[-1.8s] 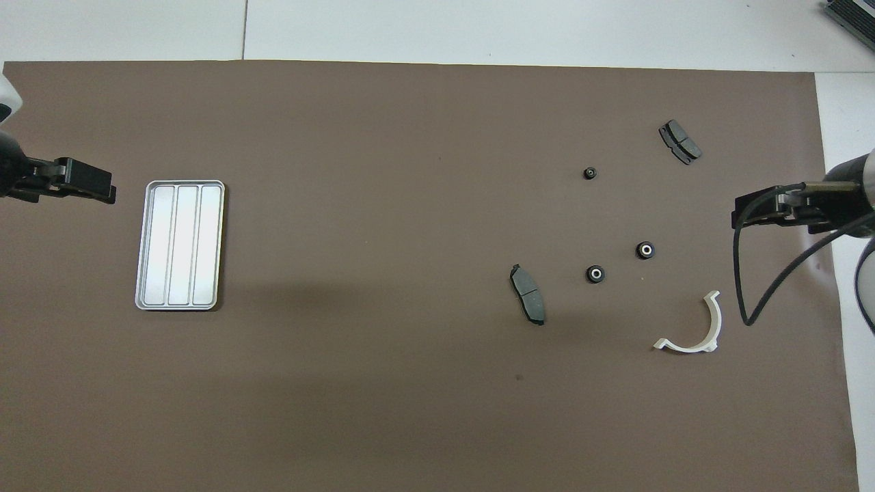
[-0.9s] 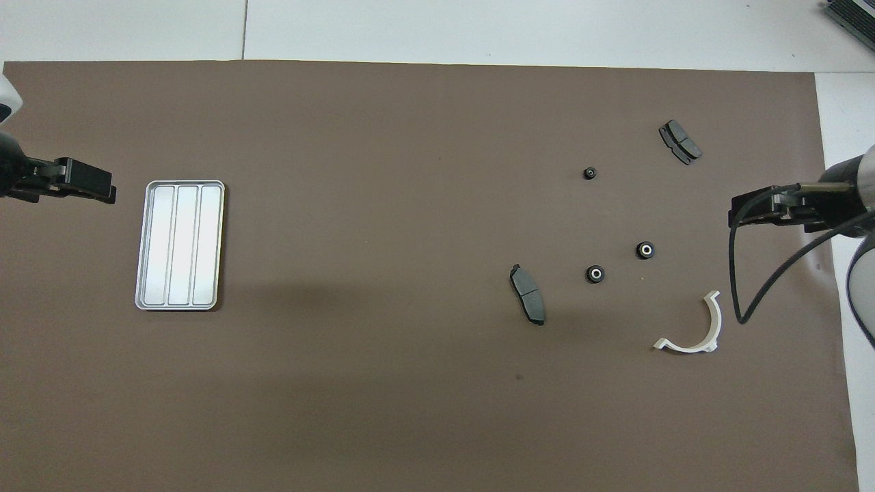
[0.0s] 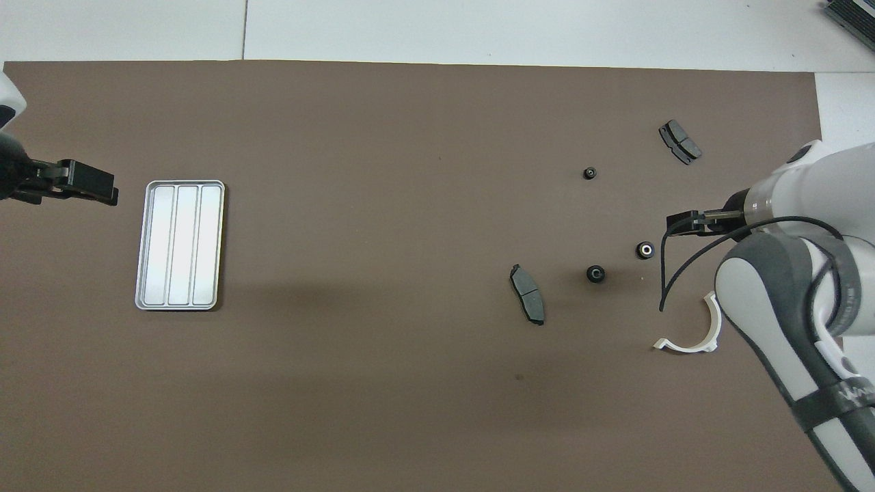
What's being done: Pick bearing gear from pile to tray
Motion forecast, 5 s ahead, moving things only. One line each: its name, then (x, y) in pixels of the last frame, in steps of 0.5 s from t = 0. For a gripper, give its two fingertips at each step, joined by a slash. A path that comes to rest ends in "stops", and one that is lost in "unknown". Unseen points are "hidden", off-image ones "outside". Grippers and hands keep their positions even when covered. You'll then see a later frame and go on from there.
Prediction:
black bearing gear: (644, 250) (644, 250) (644, 250) (646, 250) (647, 250) hidden hidden hidden hidden hidden (402, 269)
robot's left gripper: (105, 194)/(31, 194) (105, 194)/(32, 194) (105, 195)/(32, 194) (105, 195)/(32, 194) (105, 195)/(32, 194) (105, 196)/(33, 196) (111, 201)/(40, 201) (111, 203)/(41, 203) (112, 201)/(41, 203) (117, 199)/(47, 203) (192, 185)/(126, 195)
robot's right gripper: (732, 225)/(676, 227) (700, 227)/(650, 229) (683, 238)/(639, 240) (670, 244)/(643, 246) (665, 238)/(648, 239) (607, 217)/(589, 216) (523, 214)/(504, 211) (462, 229)/(444, 226) (421, 259)/(404, 256) (429, 266)/(395, 260) (488, 235)/(440, 226)

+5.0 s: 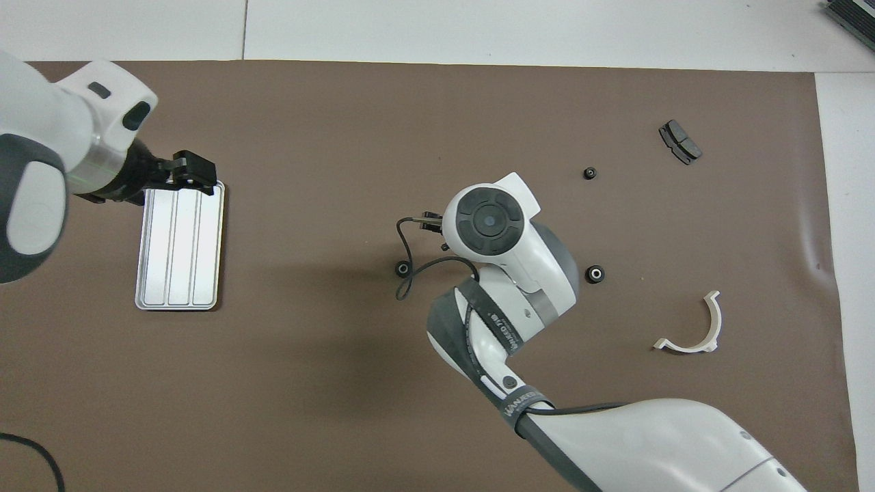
black bearing gear: (402, 269) (402, 269) (402, 269) hidden hidden hidden hidden hidden (332, 231) (240, 228) (179, 242)
robot's left gripper: (205, 184)/(140, 195) (338, 191)/(284, 207) (404, 217)/(357, 231) (419, 253)/(373, 263) (417, 255)/(375, 264) (415, 259)/(385, 265) (410, 260)/(391, 264) (408, 259)/(391, 263) (355, 224)/(338, 230) (244, 214)/(225, 216) (177, 239)/(159, 237)
robot's right gripper: (496, 233)/(447, 225) (579, 233)/(529, 230) (617, 238)/(568, 237) (627, 260)/(580, 260) (625, 268)/(580, 267) (613, 269)/(585, 269) (606, 270)/(588, 270) (595, 248)/(577, 247) (533, 242)/(514, 240) (468, 243)/(449, 240) (421, 257)/(403, 254)

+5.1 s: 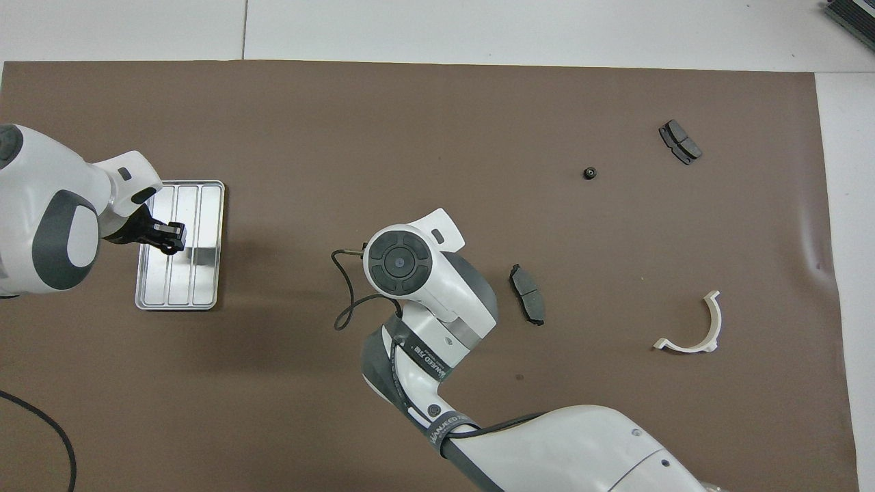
black bearing gear: (170, 247) (183, 240) (186, 238) hidden hidden (186, 238) stops
robot's left gripper: (176, 241)/(157, 239) (187, 241)/(148, 237) (214, 223)/(170, 223) (306, 220)/(265, 229) (387, 233)/(349, 245) (417, 246)/(381, 257) (426, 247)/(393, 256) (422, 248)/(391, 257) (418, 252)/(392, 260) (411, 253)/(394, 258) (379, 223)/(361, 229)
robot's right gripper: (419, 258)/(401, 255) (441, 253)/(398, 244) (534, 188)/(486, 180) (600, 161)/(554, 157) (606, 161)/(576, 158) (604, 164)/(576, 161) (604, 163)/(577, 160) (606, 164)/(581, 161) (605, 167)/(585, 165) (599, 171)/(587, 170) (574, 170)/(562, 169)

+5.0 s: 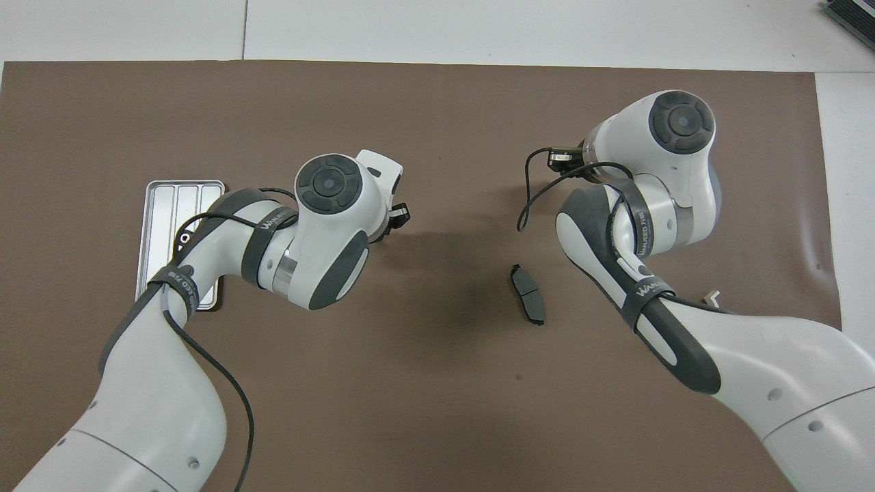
black bearing gear: hidden (254, 210) (191, 229) (162, 246) (163, 250) (163, 250) hidden (163, 250) stops
robot's left gripper: (383, 226)/(366, 233) (296, 203)/(277, 208) (195, 223)/(175, 222) (153, 241)/(134, 238) (164, 244)/(128, 238) (221, 231)/(185, 231) (316, 225)/(281, 233) (397, 217)/(366, 229) (435, 233)/(405, 243) (439, 257)/(410, 265) (433, 263)/(410, 270)
robot's right gripper: (581, 169)/(569, 168) (467, 213)/(454, 211) (432, 251)/(420, 249) (451, 255)/(406, 248) (541, 190)/(489, 178) (664, 172)/(604, 159) (808, 197)/(734, 188) (837, 216)/(758, 209) (821, 228)/(744, 224) stops

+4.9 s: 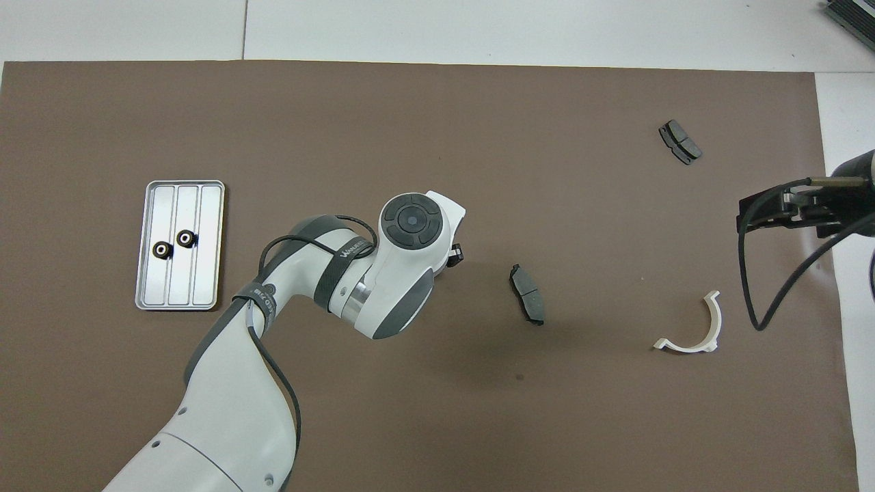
robot's left gripper: (434, 263)/(409, 270) (428, 264)/(416, 268) (407, 252)/(406, 252) (379, 232)/(369, 236) (384, 227)/(364, 235) (402, 232)/(382, 240) (407, 238)/(390, 245) (405, 242)/(388, 249) (405, 251)/(390, 256) (402, 252)/(392, 255) (391, 237)/(382, 240)

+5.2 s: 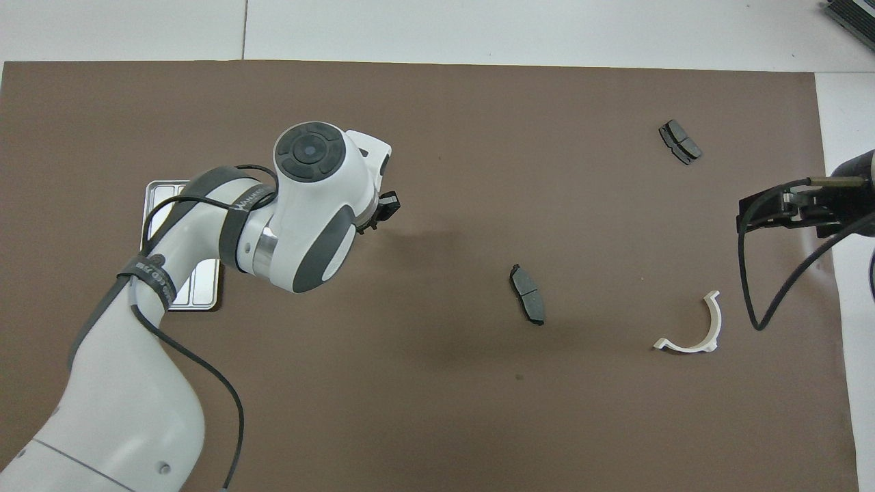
small black bearing gear: hidden (253, 215) (180, 243) (176, 260) (180, 271) (171, 279) stops
robot's left gripper: (369, 220)/(359, 224) (253, 210)/(241, 213) (178, 239)/(167, 239) (178, 254)/(167, 253) (191, 259)/(157, 256) (163, 223)/(107, 218) (106, 175)/(41, 171) (87, 160)/(18, 155) (72, 203)/outside (104, 207)/(33, 206) (99, 208)/(28, 205)

